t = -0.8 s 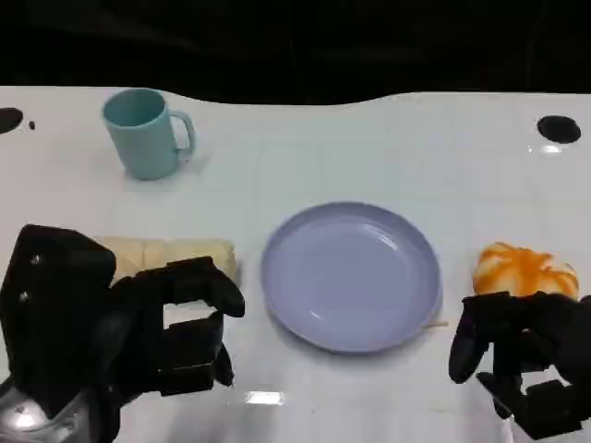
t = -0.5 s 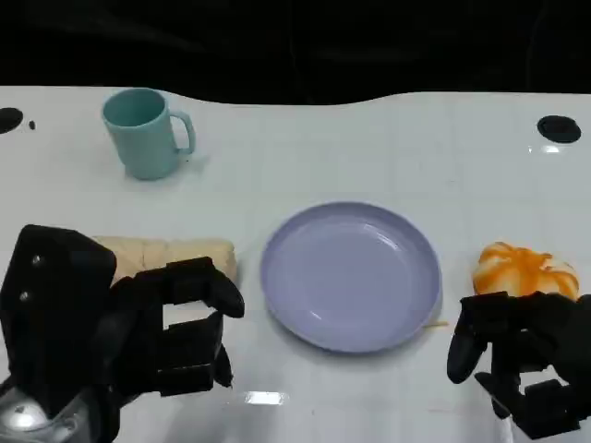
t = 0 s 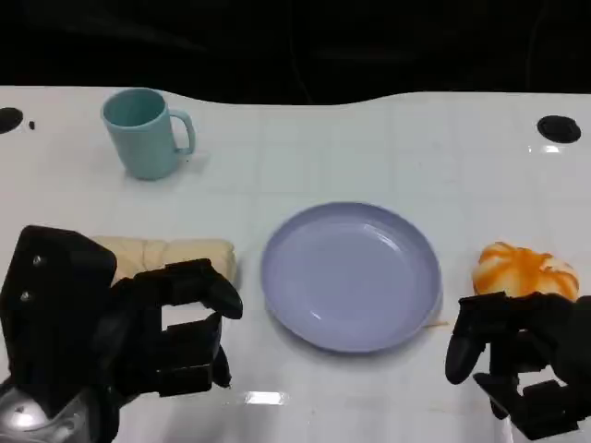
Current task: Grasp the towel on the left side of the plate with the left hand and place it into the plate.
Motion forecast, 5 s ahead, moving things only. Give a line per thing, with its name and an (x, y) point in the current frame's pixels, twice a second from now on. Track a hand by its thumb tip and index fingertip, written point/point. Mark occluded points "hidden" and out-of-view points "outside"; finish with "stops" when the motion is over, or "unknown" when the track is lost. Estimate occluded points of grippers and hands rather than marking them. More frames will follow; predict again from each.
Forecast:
rolled beige towel: (151, 269) (151, 269) (151, 269) (150, 270) (148, 271) (145, 278) (148, 271) (188, 231) (262, 215) (315, 243) (338, 268)
left robot hand: (227, 385)/(238, 317) (221, 361)/(235, 299) (209, 333)/(221, 242) (195, 315)/(206, 225) (179, 304)/(191, 233) (162, 299)/(176, 249) (165, 293)/(180, 244) (203, 257)/(220, 205) (277, 242)/(296, 188) (331, 267)/(354, 216) (344, 293)/(374, 225)
right robot hand: (474, 375)/(452, 381) (471, 375)/(450, 381) (458, 375)/(437, 382) (453, 375)/(431, 382) (452, 375)/(430, 382) (451, 376)/(429, 382) (449, 375)/(428, 381) (447, 376)/(426, 381) (448, 380)/(426, 385) (453, 382)/(431, 387) (455, 382)/(434, 387)

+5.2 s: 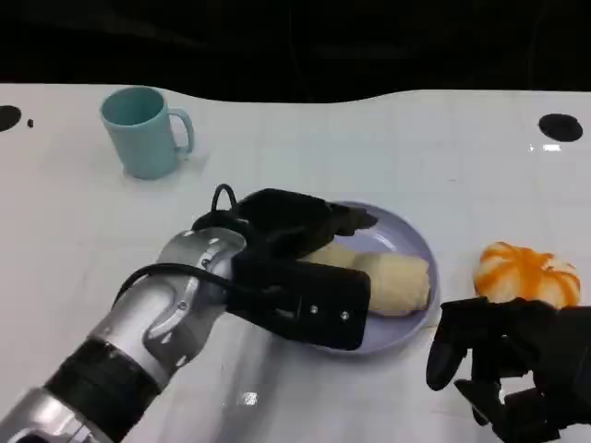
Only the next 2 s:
left robot hand: (344, 300)/(377, 221) (323, 289)/(359, 180) (290, 288)/(313, 217) (228, 358)/(243, 293) (226, 398)/(221, 322)

